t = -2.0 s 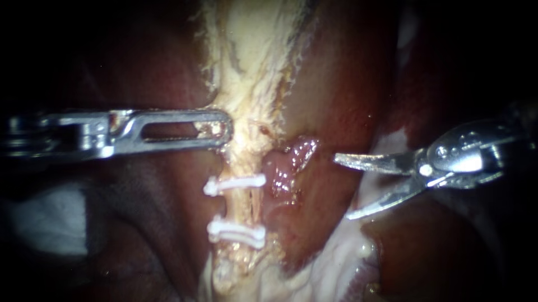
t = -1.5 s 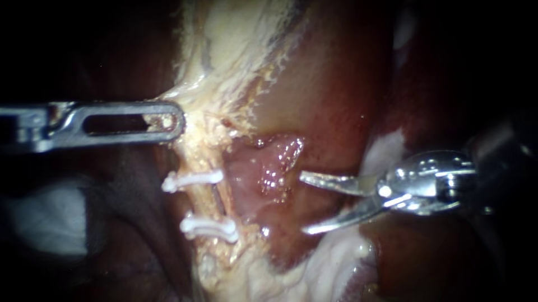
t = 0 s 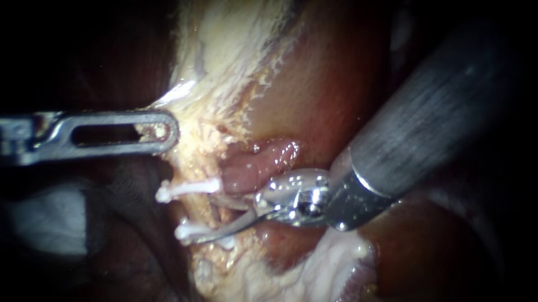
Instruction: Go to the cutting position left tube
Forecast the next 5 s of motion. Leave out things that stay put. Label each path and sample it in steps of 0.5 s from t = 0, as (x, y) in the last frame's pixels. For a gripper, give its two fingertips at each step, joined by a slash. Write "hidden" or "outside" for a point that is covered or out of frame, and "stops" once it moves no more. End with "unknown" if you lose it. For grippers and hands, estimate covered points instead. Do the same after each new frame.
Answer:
pale yellow gallbladder: (225, 67) (225, 67) (225, 67) (225, 67) (224, 68) (221, 69) (213, 73) (211, 73) stops
yellowish duct with white clips: (195, 208) (191, 209) (189, 209) (187, 208) (179, 207) (167, 207) (153, 210) (149, 210) (147, 208) stops
thin pinkish artery: (218, 204) (213, 203) (210, 203) (209, 202) (208, 203) (202, 203) (188, 203) (183, 202) (182, 201) stops
left gripper: (179, 131)/(176, 134) (179, 131)/(175, 134) (178, 131)/(175, 134) (178, 131)/(175, 135) (177, 132)/(174, 135) (174, 135)/(171, 138) (168, 140)/(164, 143) (165, 139)/(162, 142) stops
right gripper: (208, 199)/(190, 242) (197, 205)/(178, 247) (187, 208)/(164, 248) (179, 206)/(152, 238) (171, 203)/(149, 224) (161, 201)/(141, 213) (147, 202)/(125, 214) (142, 202)/(120, 213) (141, 201)/(119, 212) stops

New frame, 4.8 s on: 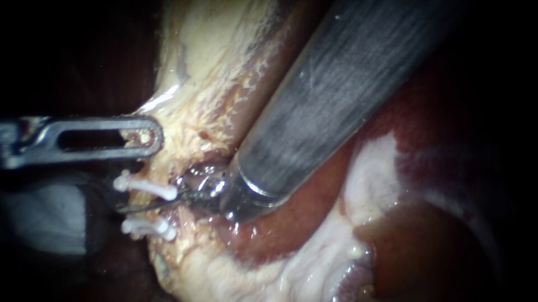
yellowish duct with white clips: (145, 206) (145, 205) (144, 205) (140, 205) (136, 205) (136, 206) (138, 206) (139, 203) (140, 199) (140, 196) (136, 194)
right gripper: (139, 199)/(117, 210) (138, 198)/(115, 209) (136, 197)/(113, 208) (133, 199)/(108, 209) (129, 200)/(104, 210) (130, 203)/(105, 213) (132, 203)/(108, 212) (133, 199)/(110, 204) (134, 195)/(113, 196) (134, 191)/(114, 191) (130, 188)/(110, 187)

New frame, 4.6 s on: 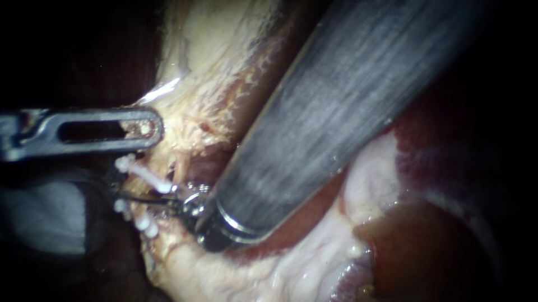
yellowish duct with white clips: (139, 195) (136, 193) (133, 192) (130, 194) (127, 195) (130, 192) (143, 193) (152, 196) (154, 198) stops
thin pinkish artery: (175, 191) (172, 190) (169, 190) (166, 190) (163, 190) (167, 187) (181, 187) (188, 189) stops
left gripper: (163, 127)/(160, 130) (163, 127)/(159, 131) (162, 128)/(158, 131) (159, 129)/(156, 133) (157, 131)/(153, 135) (156, 122)/(152, 125) (157, 115)/(153, 119) (157, 117)/(153, 120) (156, 120)/(152, 124) (155, 123)/(151, 127) (154, 127)/(151, 130)
right gripper: (133, 190)/(113, 191) (129, 187)/(109, 186) (126, 186)/(105, 184) (118, 188)/(100, 186) (104, 190)/(95, 187) (113, 189)/(99, 191) (135, 189)/(115, 194) (142, 192)/(126, 196) (140, 196)/(129, 198) (138, 200)/(132, 201) (136, 202)/(133, 203)

